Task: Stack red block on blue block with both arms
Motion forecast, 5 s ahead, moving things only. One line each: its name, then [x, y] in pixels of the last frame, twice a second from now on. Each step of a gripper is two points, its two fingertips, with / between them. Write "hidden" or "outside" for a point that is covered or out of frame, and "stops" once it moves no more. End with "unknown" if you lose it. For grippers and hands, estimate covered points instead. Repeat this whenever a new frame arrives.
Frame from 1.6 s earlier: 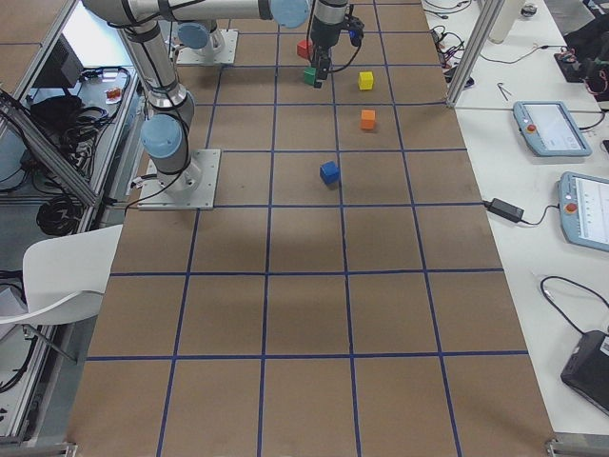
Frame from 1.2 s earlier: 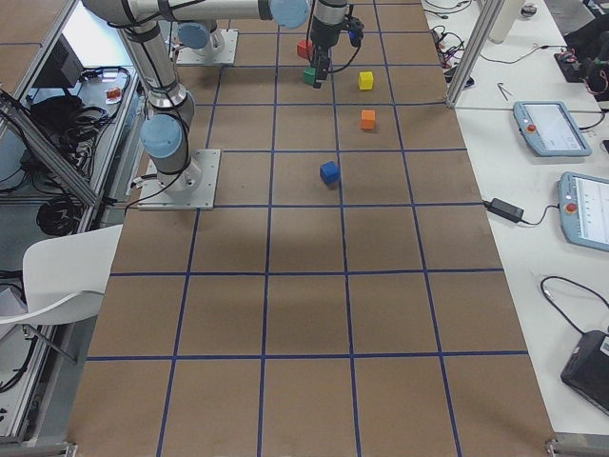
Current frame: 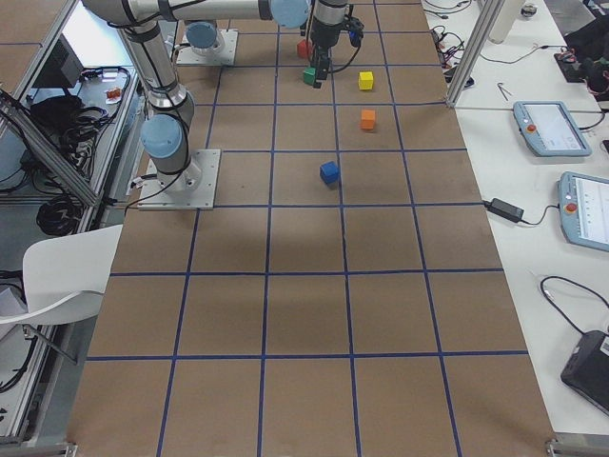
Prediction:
red block: [305, 49] [305, 49] [305, 49] hidden hidden hidden [333, 77] [334, 85] [337, 92] [339, 98] [339, 98]
robot's left gripper: [305, 21]/[304, 33] [305, 33]/[303, 45] [305, 39]/[302, 51] [306, 43]/[305, 50] [314, 36]/[314, 43] [328, 37]/[330, 44] [331, 64]/[335, 72] [331, 84]/[335, 92] [335, 83]/[339, 96] [338, 44]/[340, 59] outside/[331, 5]
robot's right gripper: [314, 68]/[316, 87] [314, 68]/[317, 87] [315, 68]/[317, 87] [315, 68]/[317, 87] [315, 68]/[317, 87] [315, 68]/[317, 87] [316, 72]/[318, 91] [319, 76]/[320, 96] [329, 82]/[330, 102] [334, 85]/[336, 105] [346, 76]/[351, 95]

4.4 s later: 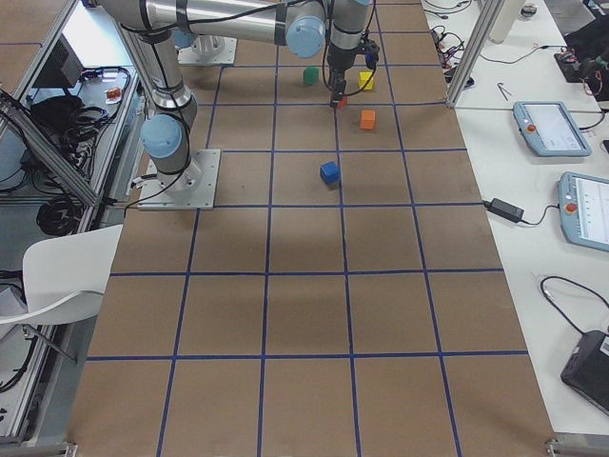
red block: [339, 98] [339, 98] [339, 98] [339, 98] [339, 98] [339, 98] [339, 97] [340, 96] [339, 100] [339, 107] [336, 125]
robot's left gripper: [337, 58]/[341, 72] [333, 4]/[334, 17] outside outside outside outside outside outside stops
robot's right gripper: [332, 86]/[333, 106] [345, 79]/[349, 98] [343, 70]/[351, 86] [337, 72]/[347, 87] [337, 79]/[349, 93] [334, 85]/[347, 98] [334, 89]/[346, 102] [336, 93]/[343, 101] [340, 83]/[346, 92] [341, 95]/[345, 106] [331, 120]/[337, 133]

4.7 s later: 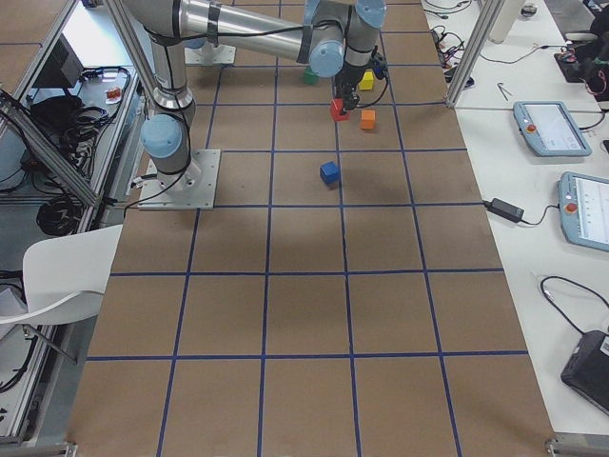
red block: [339, 109] [335, 132] [332, 154] [330, 159] stops
robot's right gripper: [338, 101]/[343, 113] [329, 127]/[335, 140] [330, 148]/[337, 160] [328, 153]/[335, 164] [328, 153]/[335, 165] [327, 155]/[334, 167] [327, 157]/[334, 168] [327, 156]/[334, 168] [326, 150]/[338, 170] [330, 136]/[339, 157] [330, 101]/[332, 123]

